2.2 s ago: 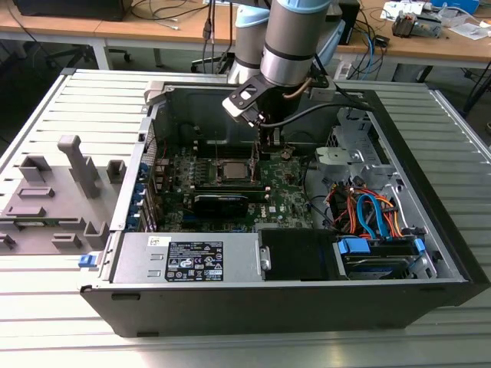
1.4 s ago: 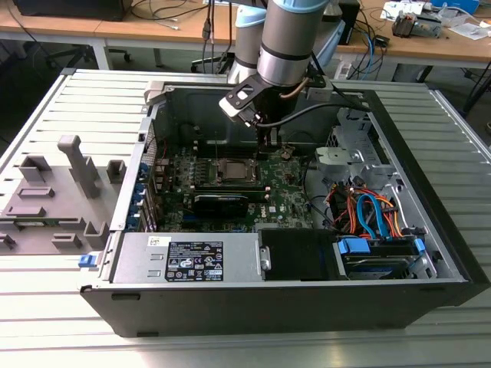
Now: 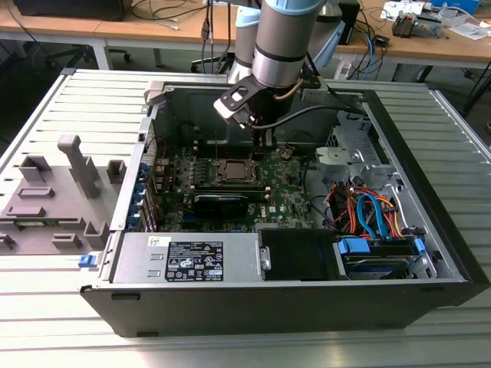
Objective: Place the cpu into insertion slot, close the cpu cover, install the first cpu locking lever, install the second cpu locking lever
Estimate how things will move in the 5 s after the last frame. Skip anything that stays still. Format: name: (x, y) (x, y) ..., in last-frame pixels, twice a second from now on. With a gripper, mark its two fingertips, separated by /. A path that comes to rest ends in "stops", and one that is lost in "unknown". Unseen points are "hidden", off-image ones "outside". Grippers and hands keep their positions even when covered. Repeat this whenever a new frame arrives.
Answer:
gripper: (256, 160)/(256, 160) (255, 159)/(255, 159) (253, 160)/(253, 159) (252, 160)/(252, 160) (250, 160)/(250, 160) (250, 160)/(250, 160) stops

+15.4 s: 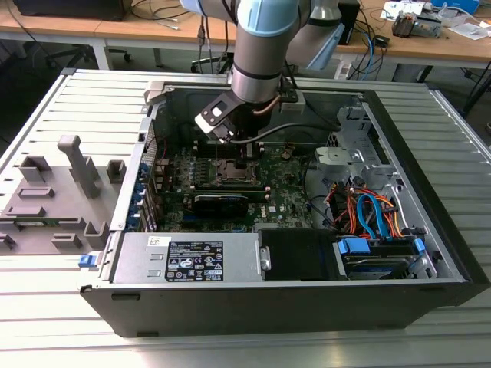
gripper: (240, 168)/(240, 168) (239, 168)/(239, 168) (235, 168)/(235, 168) (233, 168)/(233, 168) (231, 169)/(231, 168) (229, 169)/(229, 168) (228, 169)/(228, 169) (227, 169)/(227, 169) stops

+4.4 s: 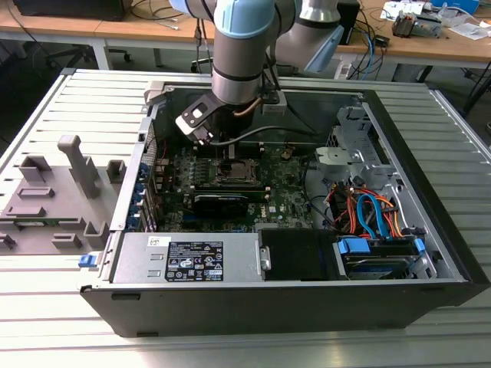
gripper: (225, 169)/(225, 169) (224, 171)/(224, 170) (224, 171)/(224, 171) (224, 171)/(224, 171) (224, 171)/(224, 171) (224, 170)/(224, 170) (224, 170)/(224, 170) (224, 170)/(224, 170) (225, 170)/(225, 170) (242, 169)/(242, 168) (243, 166)/(243, 166)

